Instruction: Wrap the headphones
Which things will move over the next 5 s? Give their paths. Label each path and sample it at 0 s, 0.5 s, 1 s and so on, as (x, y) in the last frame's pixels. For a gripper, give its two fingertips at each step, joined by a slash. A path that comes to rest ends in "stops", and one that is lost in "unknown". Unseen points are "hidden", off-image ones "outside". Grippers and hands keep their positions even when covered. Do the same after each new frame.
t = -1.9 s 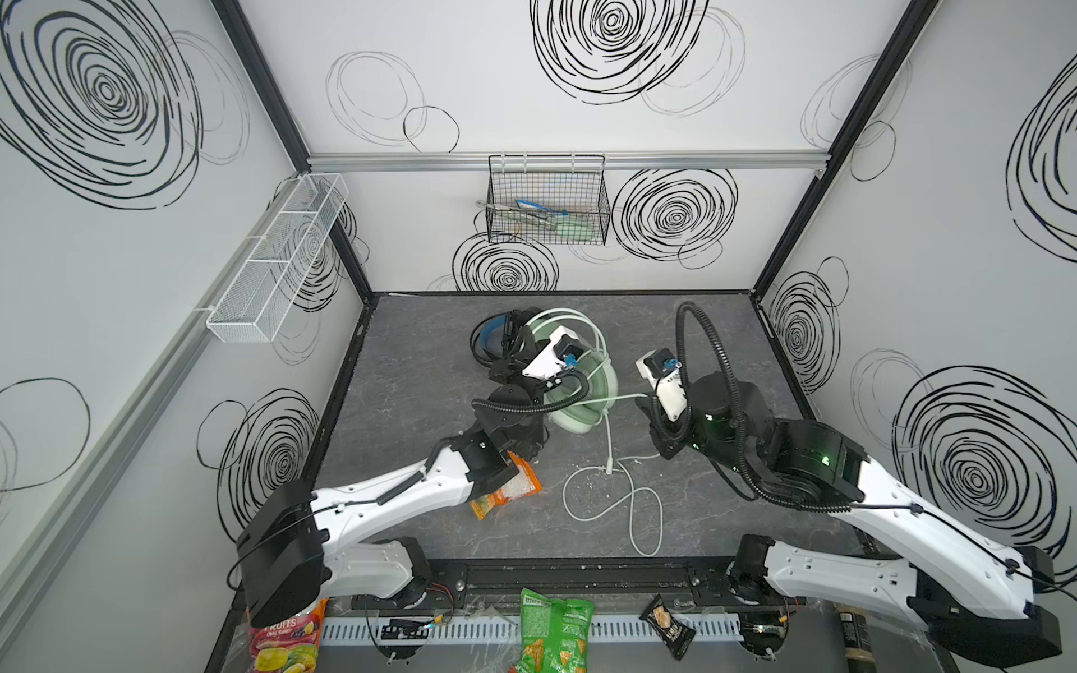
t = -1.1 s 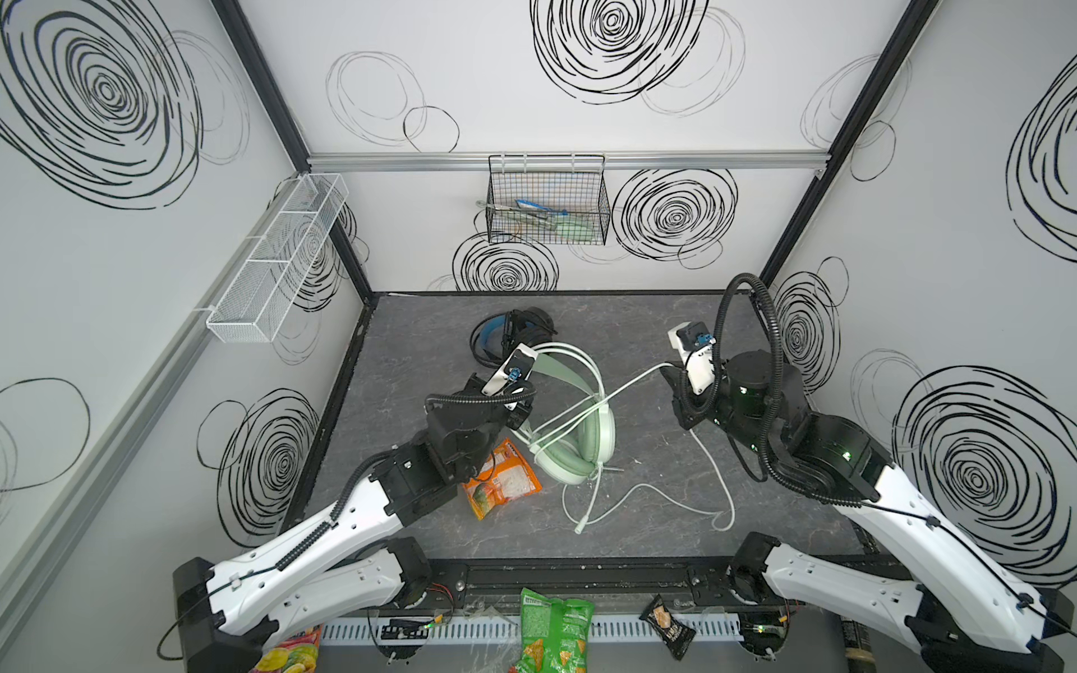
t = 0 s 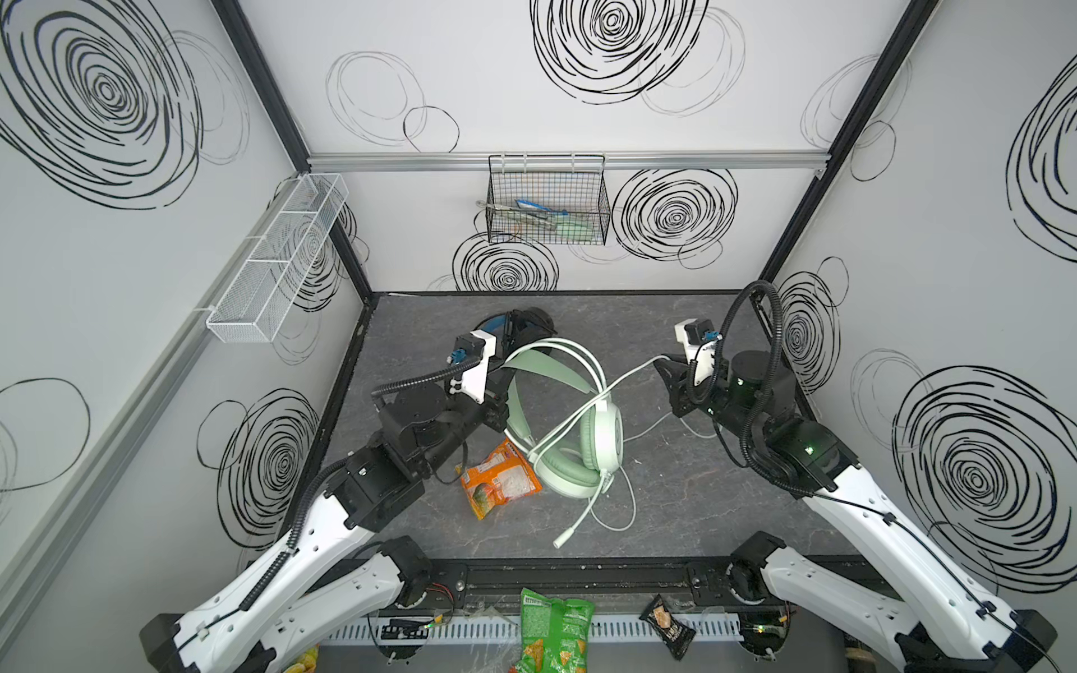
mint green headphones with cable: (564, 422) (570, 421) (569, 400) (566, 390) (565, 386) (564, 384) (562, 382) (559, 350) (557, 339) (558, 331) (561, 328)
robot's left gripper: (516, 363)/(518, 364) (521, 357)/(523, 358) (513, 332)/(515, 333) (510, 326)/(512, 327) (509, 324)/(511, 325) (507, 322)/(508, 322) (506, 321)/(508, 322) (499, 307)/(501, 307) (499, 310)/(500, 310) (500, 317)/(501, 316) (505, 317)/(506, 317)
robot's right gripper: (656, 359)/(663, 356) (644, 363)/(649, 359) (623, 385)/(628, 380) (594, 419)/(602, 401) (607, 431)/(619, 407) (600, 439)/(611, 415) (593, 430)/(595, 426) (583, 434)/(583, 433) (566, 434)/(567, 434) (541, 443)/(542, 442) (530, 453)/(530, 452)

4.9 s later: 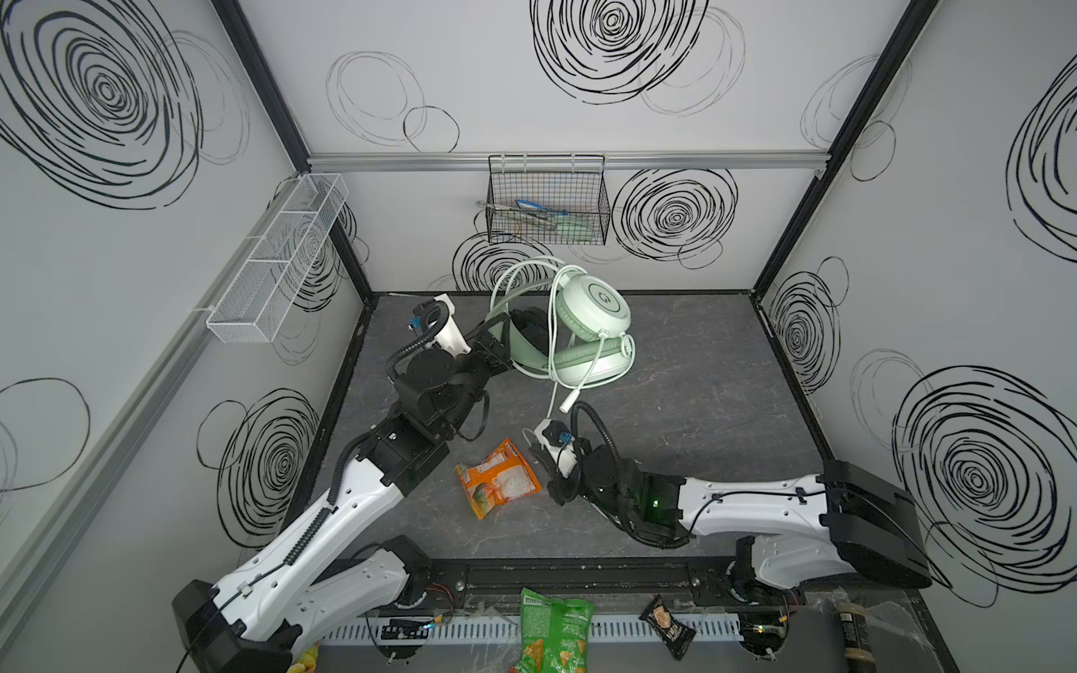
mint green headphones with cable: (562, 325) (558, 340) (560, 355) (568, 372) (576, 378) (584, 366) (592, 349) (601, 332) (624, 320) (642, 316) (642, 313)
robot's left gripper: (505, 318)/(507, 317) (495, 328)/(497, 327) (497, 330)/(499, 330) (515, 335)/(518, 335) (535, 343)/(536, 343) (551, 327)/(552, 328) (553, 318)/(554, 318) (562, 284)/(564, 285) (580, 262)/(582, 263) (573, 243)/(576, 245) (582, 250)/(585, 251)
robot's right gripper: (531, 450)/(532, 449) (522, 465)/(522, 464) (550, 454)/(550, 453) (580, 444)/(581, 442) (598, 444)/(599, 443) (603, 453)/(603, 452) (612, 458)/(613, 457) (599, 464)/(600, 463) (578, 476)/(579, 473) (557, 473)/(558, 469) (544, 472)/(546, 468)

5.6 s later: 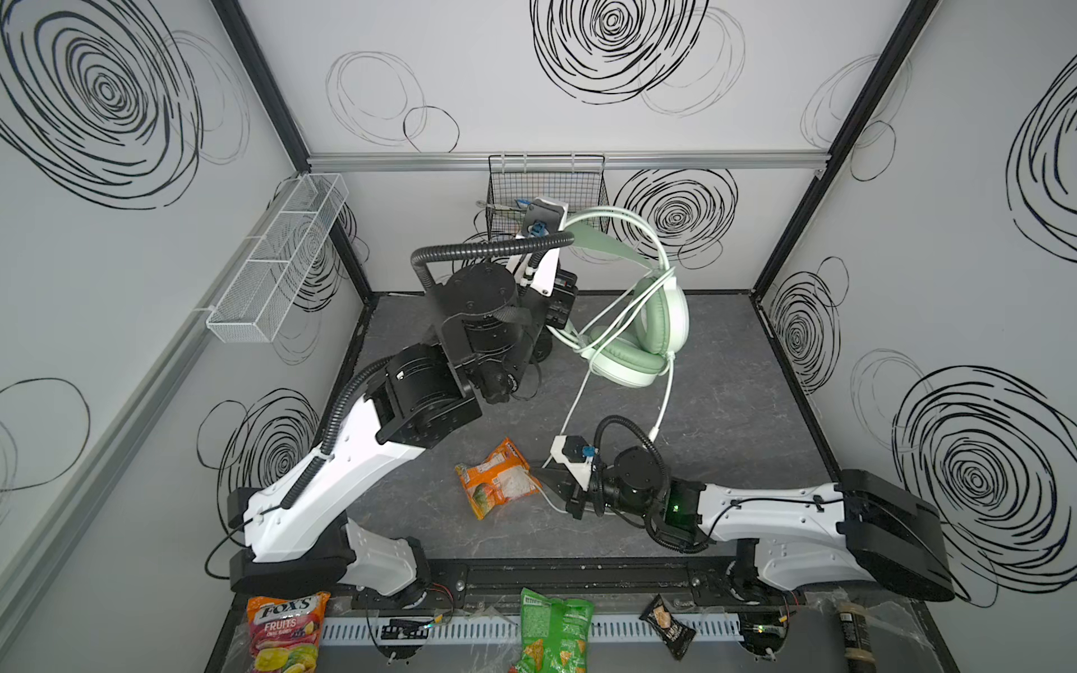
mint green headphones with cable: (621, 301) (624, 297) (622, 294) (601, 292) (575, 293) (579, 301) (569, 310) (559, 320) (565, 348) (550, 360) (551, 373)
robot's left gripper: (553, 241)/(556, 242) (546, 234)/(549, 235) (547, 234)/(550, 235) (518, 238)/(521, 238) (507, 261)/(510, 261) (512, 268)/(514, 268) (511, 274)/(513, 273) (500, 300)/(502, 300) (513, 315)/(516, 315) (510, 322)/(512, 323) (501, 327)/(503, 328)
robot's right gripper: (530, 472)/(532, 467) (523, 482)/(528, 468) (526, 465)/(530, 456) (528, 469)/(529, 469) (488, 509)/(488, 508) (498, 475)/(499, 475) (471, 503)/(471, 503) (479, 515)/(479, 514) (537, 474)/(537, 473) (593, 442)/(594, 441) (637, 407)/(637, 407)

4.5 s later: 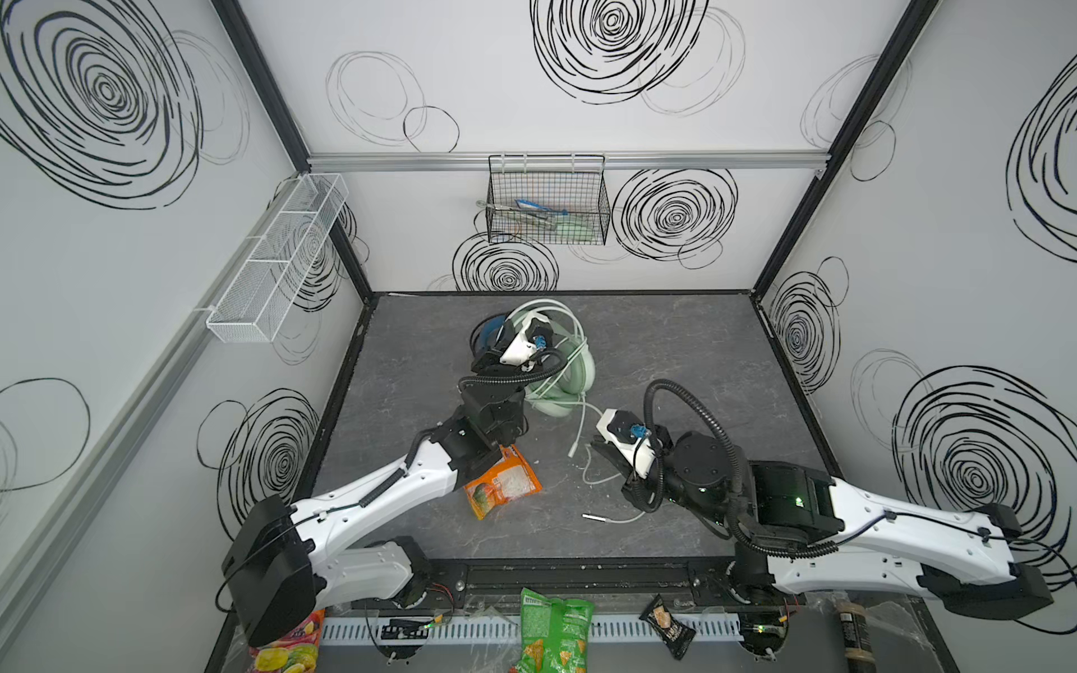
mint green headphones with cable: (550, 360) (551, 373) (554, 385) (558, 395) (560, 402) (563, 409) (564, 416) (564, 422) (567, 426) (576, 418) (586, 411)
robot's left gripper: (510, 322)/(512, 323) (501, 327)/(503, 328) (517, 342)/(519, 343) (515, 347)/(517, 348) (520, 355)/(522, 356) (522, 358)/(524, 360) (523, 360)/(524, 361) (526, 367)/(528, 369) (529, 367)/(531, 368) (530, 354)/(531, 356) (532, 345)/(533, 346)
robot's right gripper: (593, 442)/(594, 441) (637, 407)/(637, 406) (652, 371)/(652, 370) (651, 358)/(652, 358) (649, 357)/(649, 357) (644, 355)/(644, 354) (648, 355)/(649, 355) (640, 361)/(644, 358) (637, 361)/(643, 355) (629, 378)/(636, 369) (612, 393)/(617, 384)

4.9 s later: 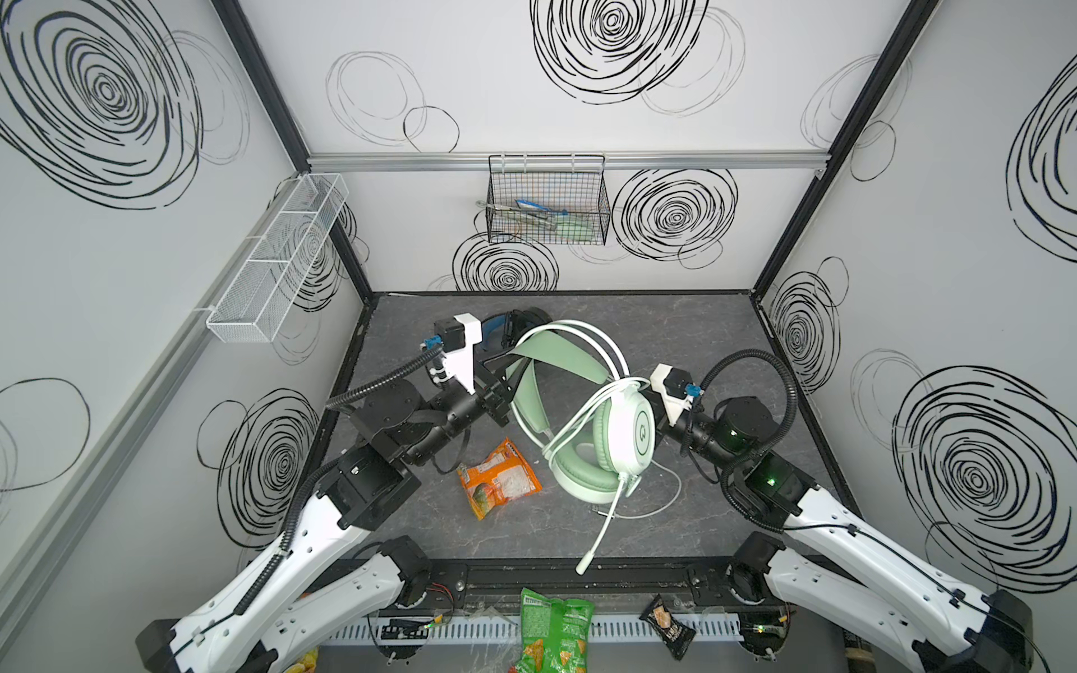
mint green headphones with cable: (584, 414) (591, 400) (595, 384) (598, 370) (601, 356) (598, 345) (589, 334) (562, 311) (532, 295) (528, 304) (529, 326)
robot's left gripper: (531, 348)/(533, 349) (531, 333)/(533, 334) (531, 318)/(533, 319) (534, 319)/(535, 319) (538, 309)/(539, 309) (526, 295)/(527, 295) (522, 293)/(523, 293) (490, 276)/(491, 276) (465, 274)/(466, 274) (477, 287)/(478, 286) (479, 306)/(480, 305)
robot's right gripper: (615, 389)/(621, 380) (598, 404)/(603, 396) (594, 403)/(594, 402) (576, 389)/(577, 389) (552, 407)/(553, 406) (542, 421)/(545, 418) (541, 432)/(544, 428) (542, 436)/(543, 435) (554, 434)/(555, 434) (530, 443)/(530, 443) (519, 440)/(520, 439)

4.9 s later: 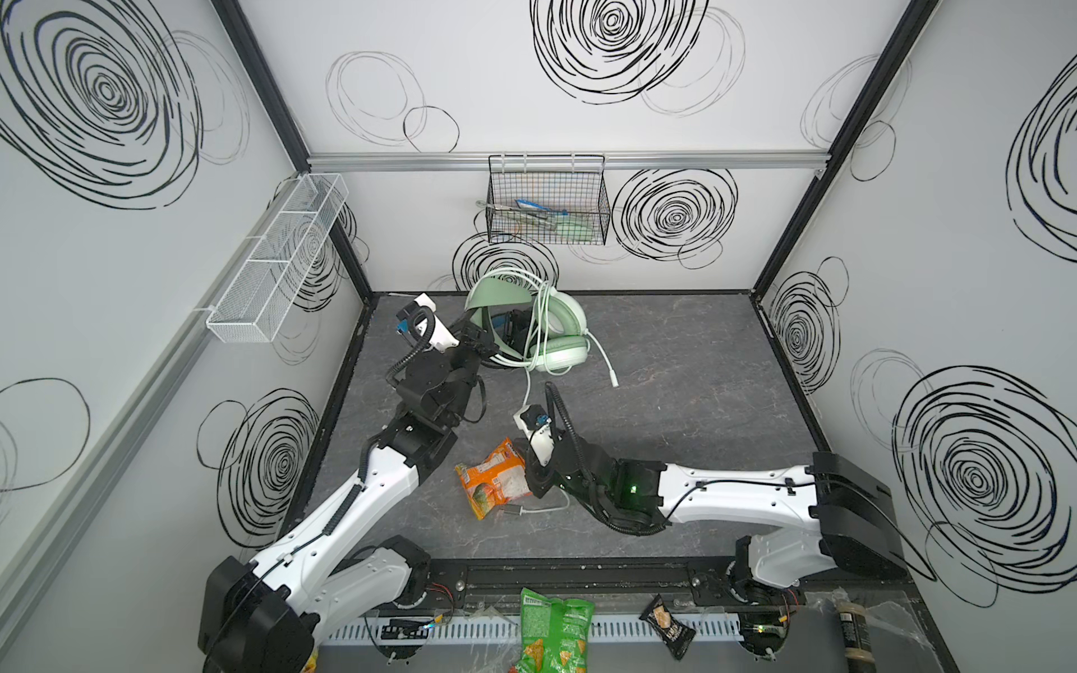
mint green headphones with cable: (528, 323) (534, 338) (538, 346) (543, 351) (544, 355) (544, 361) (549, 371) (553, 385) (563, 416) (574, 437) (580, 450)
robot's left gripper: (482, 303)/(483, 303) (481, 316)/(483, 315) (487, 324)/(489, 324) (494, 332)/(495, 331) (494, 337)/(495, 336) (487, 336)/(489, 336) (486, 339)/(488, 339) (508, 340)/(511, 341) (535, 359)/(537, 360) (551, 372)/(553, 373) (568, 383)/(570, 385)
robot's right gripper: (516, 442)/(516, 441) (546, 429)/(547, 428) (552, 433)/(553, 432) (503, 444)/(504, 443) (495, 440)/(495, 439) (534, 429)/(534, 428) (553, 435)/(553, 434) (571, 434)/(571, 433) (570, 442)/(570, 440) (576, 421)/(577, 420) (601, 412)/(602, 411)

